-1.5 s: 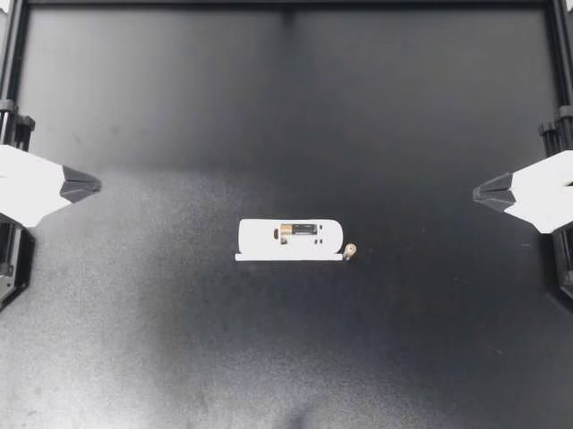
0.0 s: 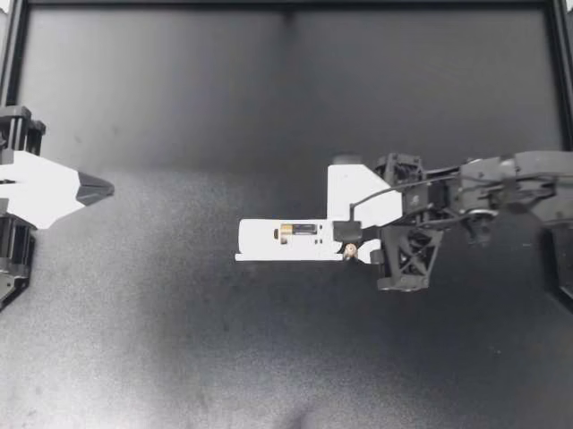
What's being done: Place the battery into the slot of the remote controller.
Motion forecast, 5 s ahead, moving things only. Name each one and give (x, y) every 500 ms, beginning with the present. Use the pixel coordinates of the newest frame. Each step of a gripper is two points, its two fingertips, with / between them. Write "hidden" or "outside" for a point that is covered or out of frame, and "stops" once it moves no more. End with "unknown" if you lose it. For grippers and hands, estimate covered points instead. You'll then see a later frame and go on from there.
black and copper battery: (349, 252) (349, 252) (349, 252) (348, 252) (339, 248) (315, 230) (311, 232) (308, 233) (309, 235) (301, 238) (299, 239)
robot's left gripper: (90, 185)/(90, 185) (93, 186)/(93, 186) (93, 186)/(93, 186) (94, 189)/(94, 189) (127, 191)/(127, 191) (223, 206)/(223, 206) (246, 218)/(246, 218) stops
robot's right gripper: (364, 257)/(364, 215) (354, 261)/(355, 221) (355, 265)/(356, 225) (356, 256)/(357, 239) (350, 253)/(350, 239) (333, 229)/(334, 215) (328, 235)/(328, 221) (324, 235)/(325, 222) (324, 238)/(324, 224) (320, 241)/(321, 227) (316, 252)/(318, 217)

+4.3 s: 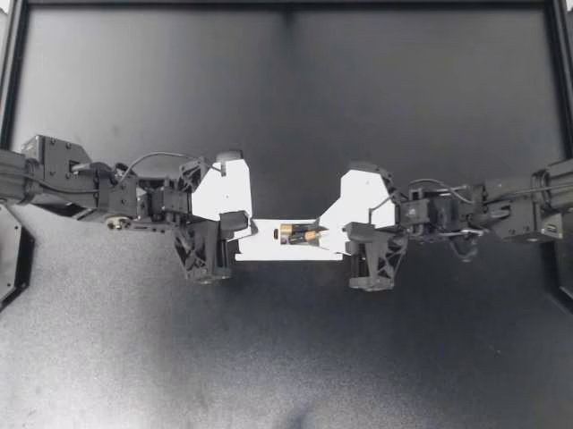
robot's left gripper: (246, 222)/(246, 222) (246, 222)/(246, 222) (246, 222)/(246, 222) (246, 221)/(246, 221) (246, 222)/(246, 222) (245, 222)/(245, 222) (251, 220)/(251, 220) (295, 224)/(295, 224) (300, 230)/(300, 230) (275, 214)/(275, 214) (260, 209)/(260, 209)
robot's right gripper: (321, 239)/(321, 226) (321, 243)/(322, 226) (311, 239)/(320, 207) (335, 219)/(340, 219) (330, 230)/(332, 230) (323, 233)/(325, 233) (324, 235)/(326, 235) (347, 228)/(349, 227) (346, 226)/(348, 226) (332, 218)/(333, 215) (322, 215)/(322, 212)

